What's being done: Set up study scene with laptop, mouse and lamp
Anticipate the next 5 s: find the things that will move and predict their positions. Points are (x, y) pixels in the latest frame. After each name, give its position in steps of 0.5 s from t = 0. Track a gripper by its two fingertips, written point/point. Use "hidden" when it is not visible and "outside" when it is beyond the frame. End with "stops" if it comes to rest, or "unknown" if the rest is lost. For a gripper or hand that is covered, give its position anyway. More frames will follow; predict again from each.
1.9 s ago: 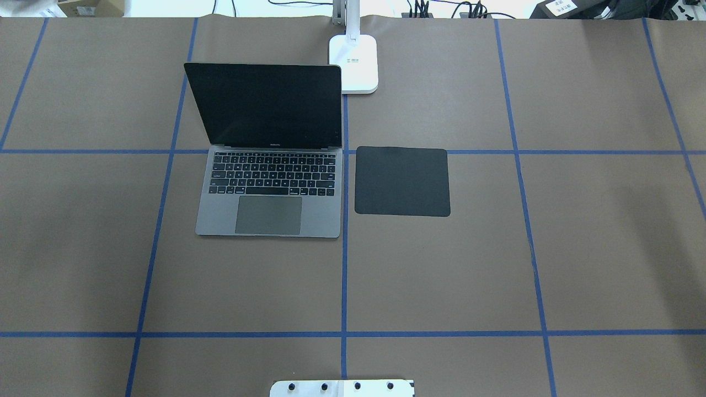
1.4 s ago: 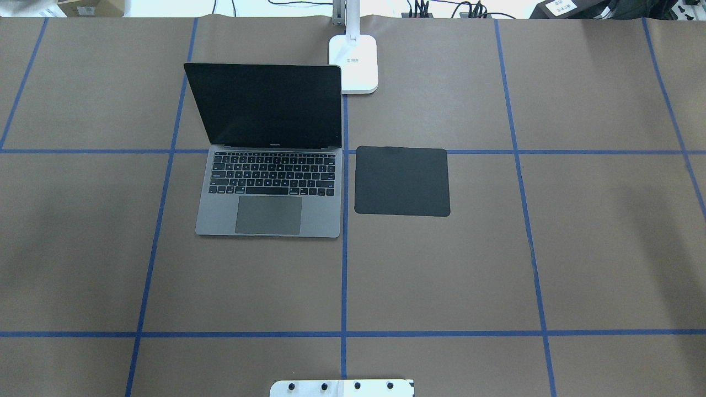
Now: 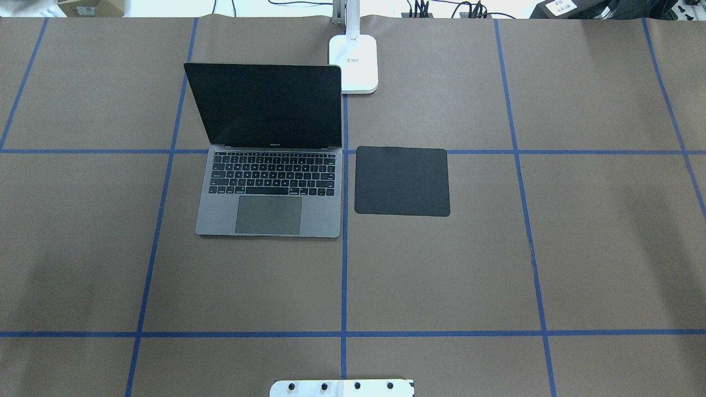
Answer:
white computer mouse: hidden hidden hidden hidden hidden hidden hidden hidden (36, 360) (83, 335) (209, 274)
black robot gripper: outside outside outside outside outside outside outside outside (19, 357)/(53, 366) (65, 334)/(99, 341) (191, 275)/(227, 277)

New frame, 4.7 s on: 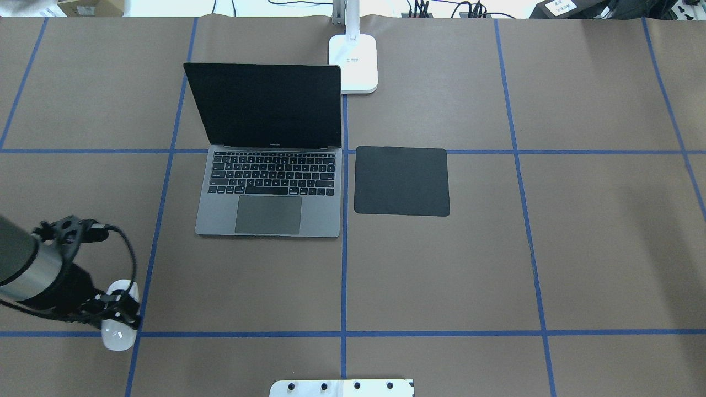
white computer mouse: (120, 315) (278, 241) (357, 197) (378, 178) (389, 169) stops
black robot gripper: (103, 315)/(137, 321) (260, 242)/(296, 241) (342, 197)/(375, 194) (364, 179)/(395, 177) (375, 171)/(410, 169) (366, 175)/(410, 173) (280, 179)/(329, 177) (214, 182)/(265, 180) outside outside outside

